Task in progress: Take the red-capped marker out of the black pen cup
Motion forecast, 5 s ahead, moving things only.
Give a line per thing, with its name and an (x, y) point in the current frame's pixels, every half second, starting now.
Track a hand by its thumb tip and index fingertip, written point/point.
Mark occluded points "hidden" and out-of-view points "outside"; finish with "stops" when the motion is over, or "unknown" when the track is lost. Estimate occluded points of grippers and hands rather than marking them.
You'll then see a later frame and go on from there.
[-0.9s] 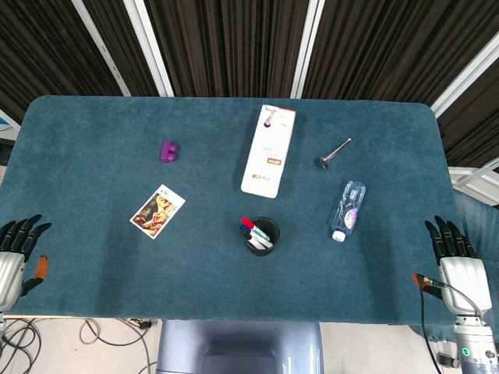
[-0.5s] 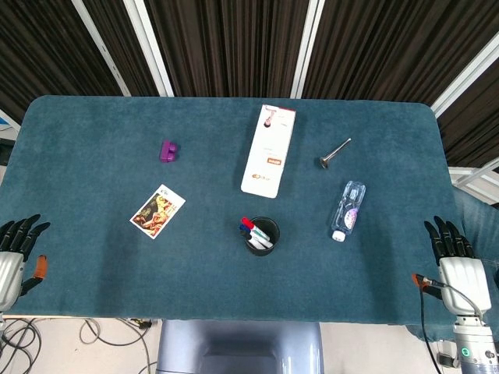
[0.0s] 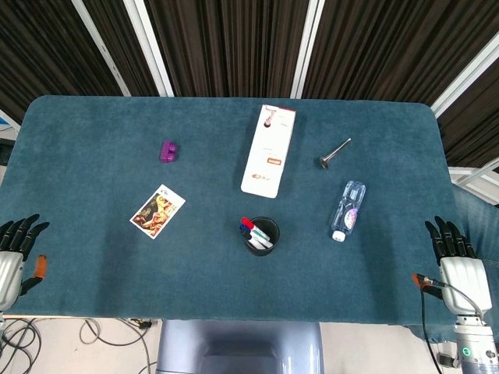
left robot hand: (42, 256)/(49, 223) (40, 254)/(47, 222) (37, 253)/(42, 220) (35, 252)/(40, 220) (35, 253)/(39, 220) (34, 253)/(38, 220) (33, 253)/(36, 220) (32, 252)/(34, 220) (31, 252)/(34, 220) stops
right robot hand: (412, 274)/(426, 222) (411, 274)/(426, 221) (376, 251)/(381, 195) (320, 234)/(315, 182) (279, 241)/(268, 205) (265, 232)/(258, 213) (255, 229)/(249, 216) (249, 229)/(244, 218) (246, 228)/(242, 218) (242, 228)/(240, 219) (246, 226)/(246, 217)

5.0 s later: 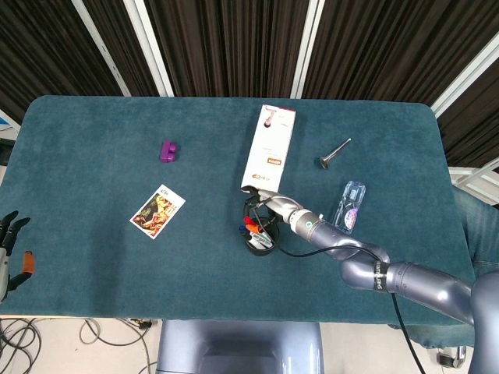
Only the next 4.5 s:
red-capped marker: (257, 231) (259, 228) (268, 215) (302, 203) (305, 231) (299, 242) (298, 233) (285, 231) (280, 231) (280, 231)
right robot hand: (246, 226)/(246, 217) (250, 223)/(251, 214) (266, 212)/(266, 203) (302, 199)/(304, 192) (303, 227)/(305, 221) (296, 236)/(296, 229) (293, 239)/(285, 212) (315, 225)/(307, 177) (375, 244)/(376, 189) (425, 268)/(436, 214)

